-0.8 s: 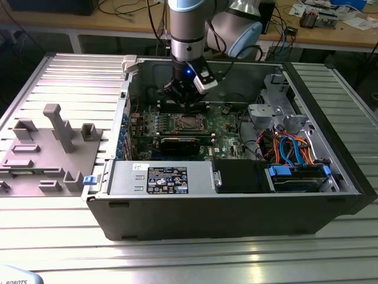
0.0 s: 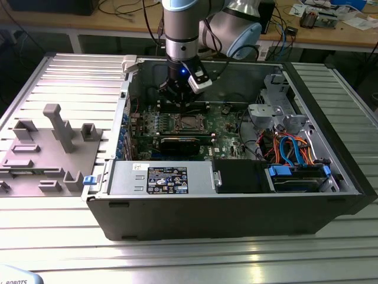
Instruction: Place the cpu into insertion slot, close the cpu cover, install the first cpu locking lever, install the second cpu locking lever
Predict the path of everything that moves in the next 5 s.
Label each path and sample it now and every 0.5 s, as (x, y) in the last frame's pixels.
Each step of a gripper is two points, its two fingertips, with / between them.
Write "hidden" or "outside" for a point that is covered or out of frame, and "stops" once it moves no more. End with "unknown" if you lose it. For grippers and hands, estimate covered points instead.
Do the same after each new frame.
gripper: (183, 112)/(182, 112) (183, 112)/(183, 112) (184, 112)/(184, 112) (187, 112)/(187, 112) (189, 113)/(189, 113) (191, 113)/(191, 113) (193, 113)/(192, 113) stops

